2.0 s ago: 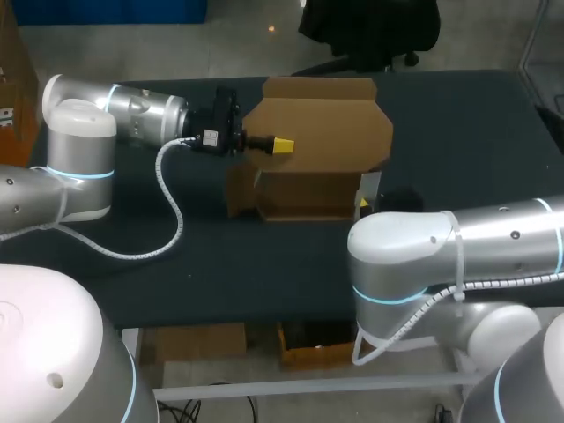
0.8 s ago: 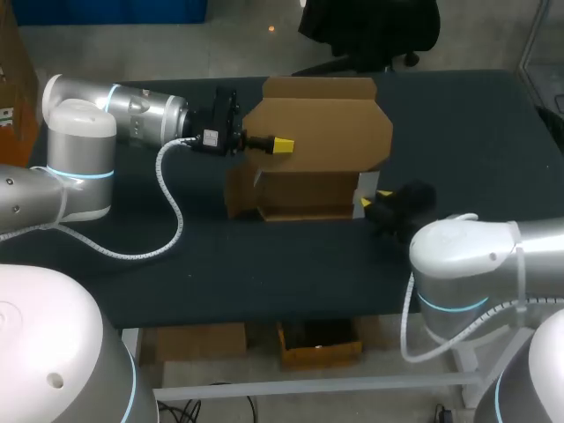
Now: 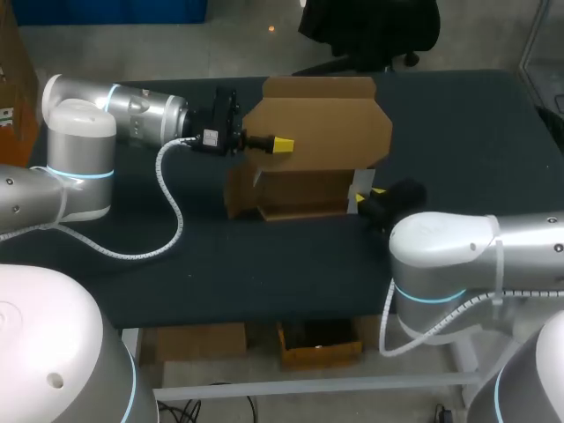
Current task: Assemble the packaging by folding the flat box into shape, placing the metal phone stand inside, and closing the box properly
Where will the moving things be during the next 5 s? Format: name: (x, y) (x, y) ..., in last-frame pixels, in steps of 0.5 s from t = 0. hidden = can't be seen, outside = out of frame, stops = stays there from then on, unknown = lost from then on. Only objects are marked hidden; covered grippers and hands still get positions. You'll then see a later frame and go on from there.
robot's right gripper: (370, 197) (370, 196) (370, 194) (368, 192) (367, 192) (367, 196) (372, 202) (387, 216) (396, 216) (398, 223) (409, 240)

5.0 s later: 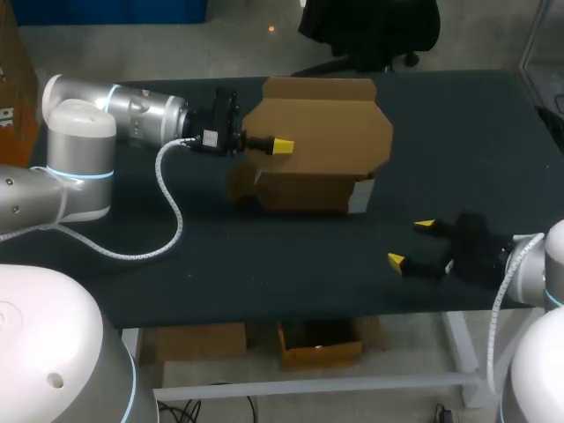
brown cardboard box: (314, 148) (317, 145) (317, 141) (312, 145) (312, 146) (313, 151) (314, 157) (315, 163) (313, 166) (312, 172) (311, 176)
robot's left gripper: (286, 144) (289, 136) (288, 127) (283, 121) (281, 125) (286, 127) (287, 133) (287, 140) (285, 144) (284, 152) (282, 163)
robot's right gripper: (410, 241) (420, 249) (427, 254) (425, 255) (428, 259) (431, 261) (430, 264) (422, 261) (415, 266) (412, 263) (410, 261)

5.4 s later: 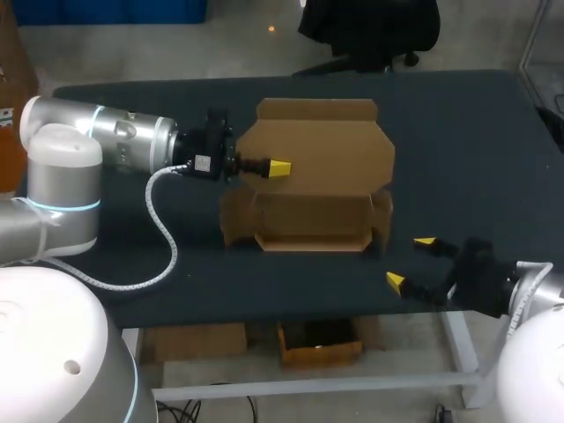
robot's right gripper: (410, 260) (409, 258) (408, 257) (409, 256) (409, 256) (409, 256) (413, 248) (439, 244) (435, 232) (423, 219) (421, 215)

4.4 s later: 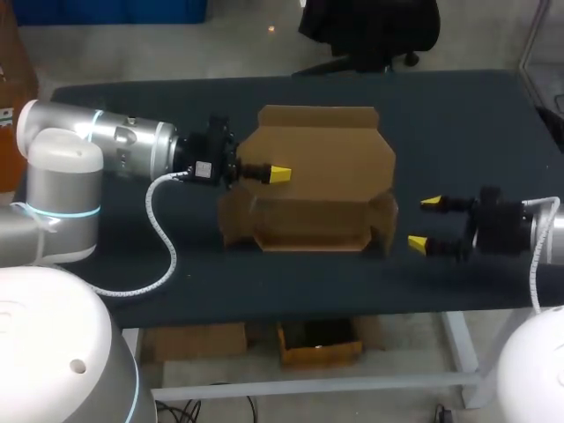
robot's right gripper: (422, 222) (422, 215) (414, 211) (391, 213) (385, 224) (389, 229) (404, 230) (411, 229) (418, 219) (405, 211) (391, 207)

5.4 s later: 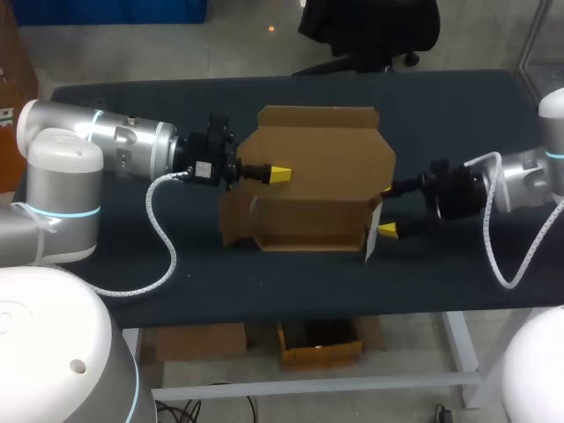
robot's right gripper: (384, 209) (381, 215) (377, 214) (373, 214) (371, 216) (366, 216) (375, 225) (398, 229) (411, 226) (401, 209) (393, 211)

